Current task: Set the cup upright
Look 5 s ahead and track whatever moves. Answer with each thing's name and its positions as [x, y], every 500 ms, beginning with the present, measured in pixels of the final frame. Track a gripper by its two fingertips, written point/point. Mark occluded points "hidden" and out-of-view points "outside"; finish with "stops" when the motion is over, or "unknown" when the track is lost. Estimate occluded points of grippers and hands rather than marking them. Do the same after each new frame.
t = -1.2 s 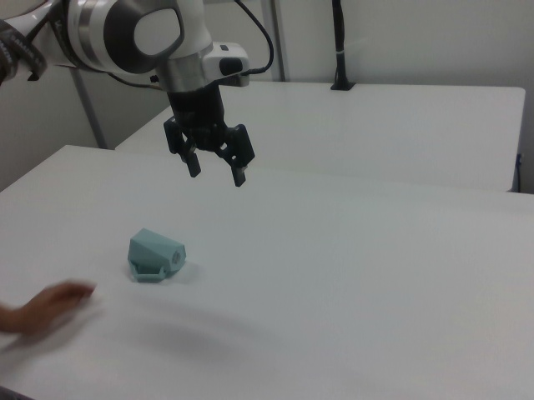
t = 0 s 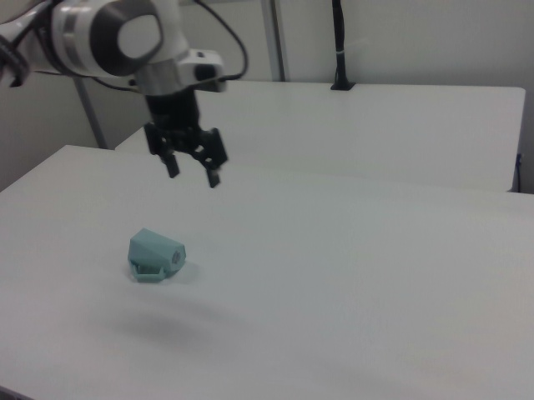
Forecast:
teal mug: [156, 254] [156, 254] [156, 254] [156, 254] [156, 254] [156, 254] [156, 254] [156, 254] [158, 251] [160, 247] [162, 235]
gripper: [216, 183]/[179, 174] [169, 161]/[140, 157] [125, 175]/[106, 179] [111, 191]/[99, 202] [116, 204]/[108, 220] [127, 221]/[121, 240] [146, 229]/[142, 249] [155, 237]/[152, 253] [160, 238]/[159, 243] [161, 239]/[161, 243] [170, 219]/[169, 221]

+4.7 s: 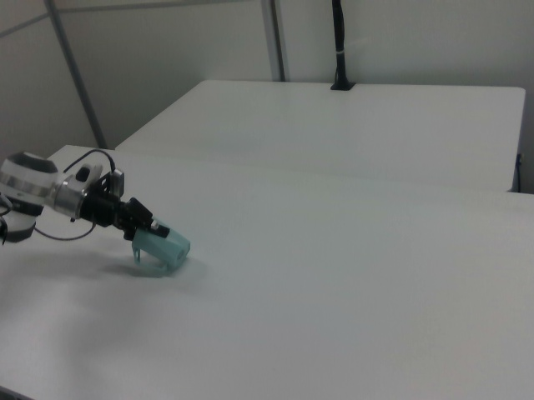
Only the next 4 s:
teal mug: [161, 246] [163, 228] [181, 231] [199, 234] [214, 239] [216, 259] [216, 272] [215, 275] [214, 279]
gripper: [165, 235]/[165, 237] [173, 220]/[172, 222] [185, 218]/[183, 218] [214, 218]/[210, 216] [235, 249]/[231, 246] [240, 269]/[237, 266] [236, 278]/[232, 276] [234, 283]/[231, 280] [241, 285]/[220, 271]

